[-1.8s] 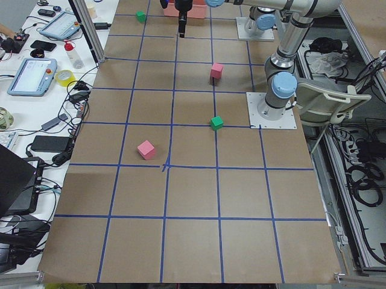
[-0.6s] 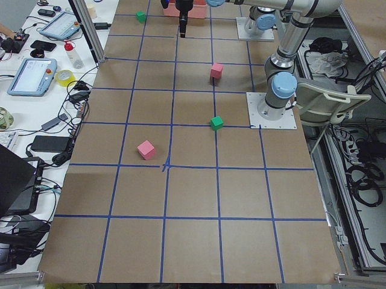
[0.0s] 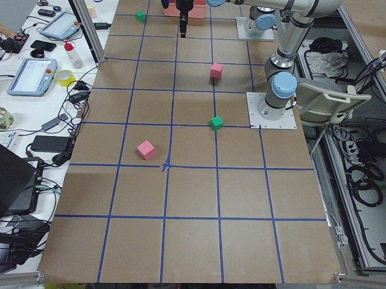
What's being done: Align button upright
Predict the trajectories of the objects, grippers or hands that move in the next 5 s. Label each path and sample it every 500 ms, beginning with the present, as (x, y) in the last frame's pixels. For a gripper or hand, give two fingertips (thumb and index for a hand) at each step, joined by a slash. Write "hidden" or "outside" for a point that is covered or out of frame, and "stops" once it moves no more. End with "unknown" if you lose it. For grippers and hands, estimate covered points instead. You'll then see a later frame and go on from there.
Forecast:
robot's right gripper: outside outside outside outside outside (187, 3)/outside (189, 7)/outside (190, 9)/(191, 2) (190, 10)/(191, 4) (190, 8)/(190, 5) (187, 2)/outside

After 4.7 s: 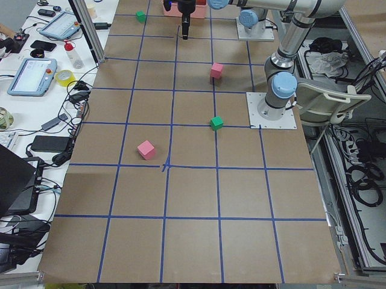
black and yellow push button: hidden hidden hidden hidden hidden hidden (168, 38) (166, 49) (165, 54) (165, 57) (165, 60)
robot's right gripper: (189, 7)/(189, 4) outside outside outside (174, 14)/(174, 11) (175, 27)/(175, 24) (174, 42)/(174, 38) (172, 51)/(173, 48) (170, 57)/(171, 53) (170, 60)/(171, 56) (171, 63)/(172, 59)

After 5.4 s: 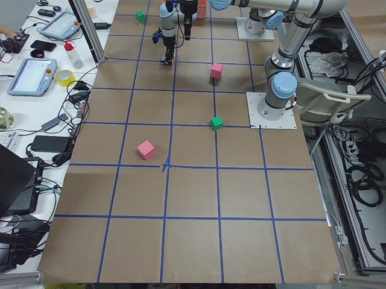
robot's right gripper: (171, 64)/(173, 61) (172, 65)/(173, 62) (172, 65)/(173, 62) (171, 65)/(173, 58) (168, 56)/(170, 48) (167, 42)/(168, 34) (170, 24)/(170, 16) (175, 12)/(176, 4) (178, 6)/outside (180, 3)/outside (180, 1)/outside

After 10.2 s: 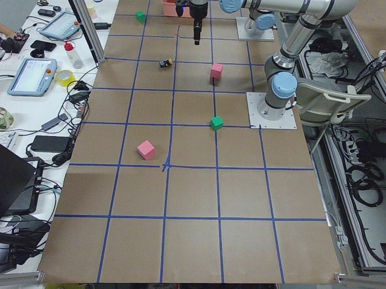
robot's left gripper: (197, 45)/(198, 33) (197, 45)/(198, 33) (197, 45)/(198, 33) (197, 45)/(198, 33) (198, 47)/(199, 34) (193, 52)/(193, 40) (188, 55)/(188, 44) (182, 57)/(181, 47) (179, 59)/(176, 49) (177, 61)/(174, 52) (173, 65)/(169, 56)

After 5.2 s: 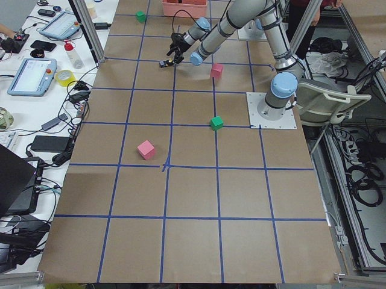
black and yellow push button: (166, 63) (165, 62) (165, 61) (167, 59) (172, 55) (175, 53) (177, 55) (176, 57) (173, 58) stops
hand on the right: (311, 23)/(313, 25) (312, 33)/(314, 36) (314, 43)/(316, 46) (315, 49)/(317, 52) (316, 51)/(319, 54) stops
robot's left gripper: (171, 65)/(168, 56) (170, 64)/(168, 57) (170, 63)/(168, 59) (170, 53)/(169, 49) (174, 50)/(172, 46) (179, 49)/(177, 44) (179, 52)/(176, 47) (177, 52)/(174, 48) (173, 54)/(171, 49) (173, 56)/(170, 51) (170, 59)/(164, 47)

